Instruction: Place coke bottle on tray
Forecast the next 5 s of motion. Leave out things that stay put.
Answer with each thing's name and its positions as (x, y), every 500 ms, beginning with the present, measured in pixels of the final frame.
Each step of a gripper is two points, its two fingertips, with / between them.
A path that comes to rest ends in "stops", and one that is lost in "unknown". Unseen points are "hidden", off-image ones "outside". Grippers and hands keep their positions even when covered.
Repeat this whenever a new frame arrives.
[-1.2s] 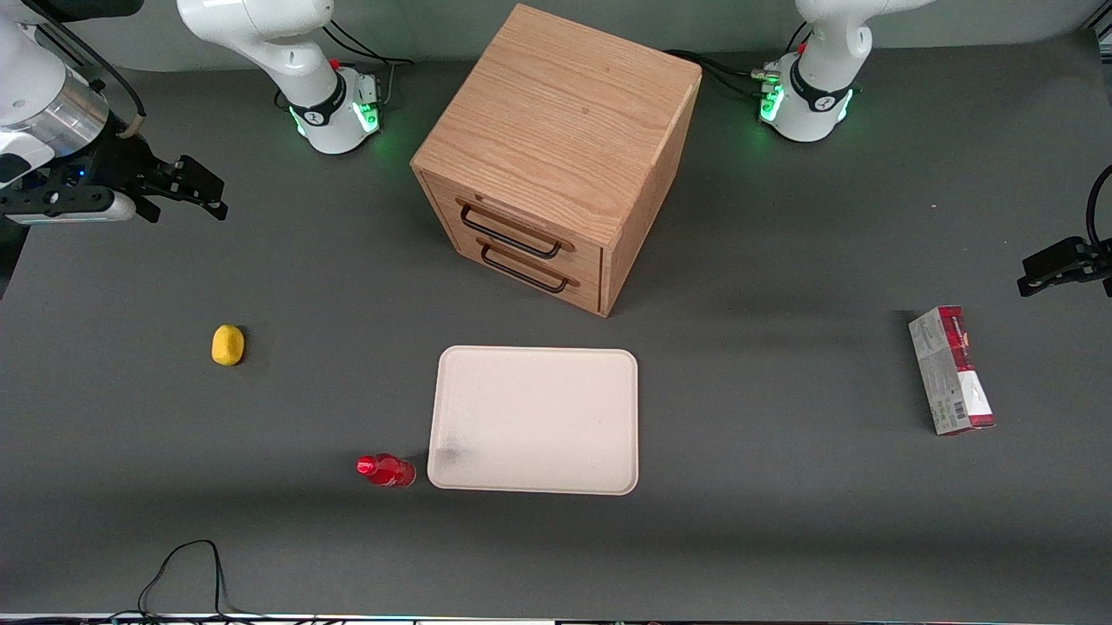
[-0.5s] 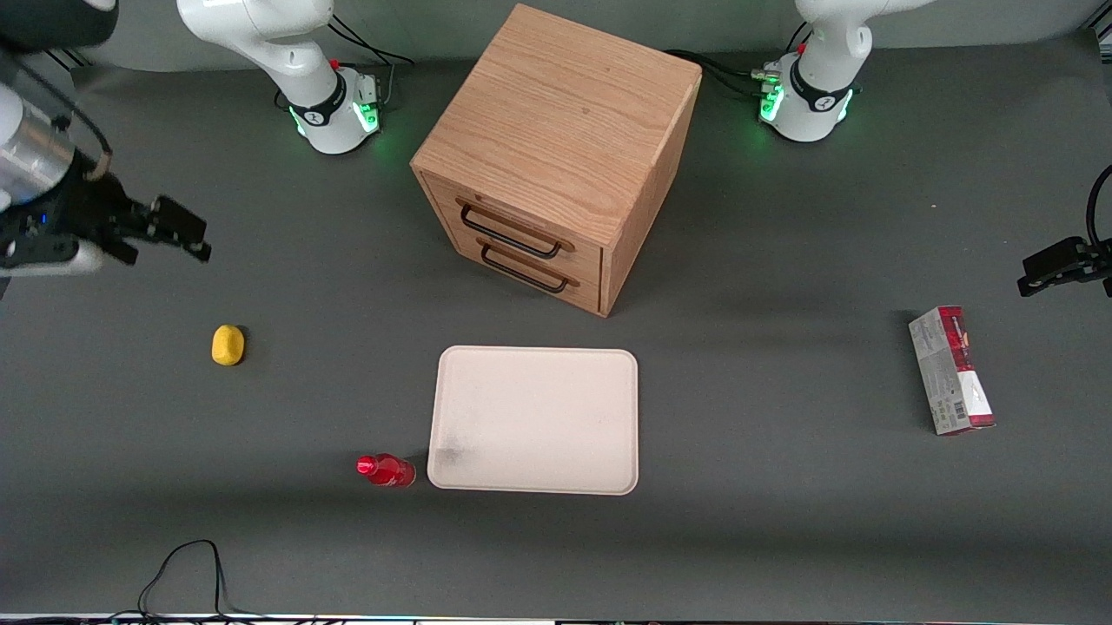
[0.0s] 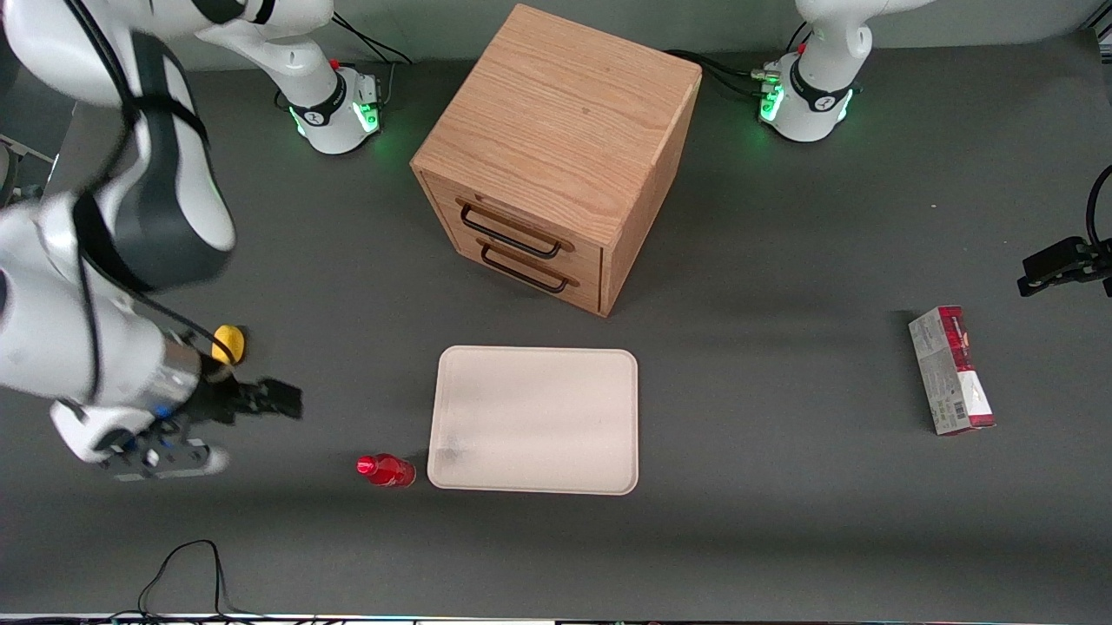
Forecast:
red coke bottle: (386, 470) (386, 470) (386, 470) (383, 470) (367, 463) (342, 415) (393, 431) (445, 447) (455, 450) stops
gripper: (237, 417)/(298, 413) (331, 469)/(386, 466) (349, 467)/(397, 464) (364, 466)/(385, 465) (345, 460)/(364, 459) (304, 397)/(328, 395) (362, 396)/(386, 391) (420, 441)/(440, 436) (430, 445)/(450, 439) (404, 458)/(458, 443) (318, 423)/(379, 413)

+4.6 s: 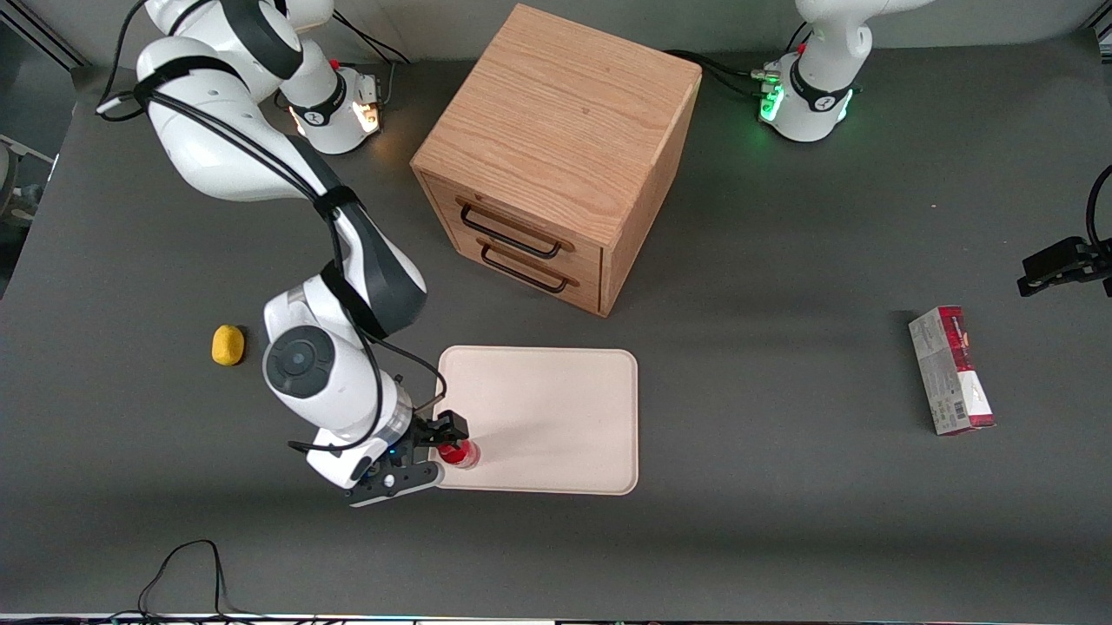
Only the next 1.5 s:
gripper: (402, 459)/(456, 444) (305, 415)/(367, 407) (183, 295)/(243, 298) (158, 237)/(215, 237)

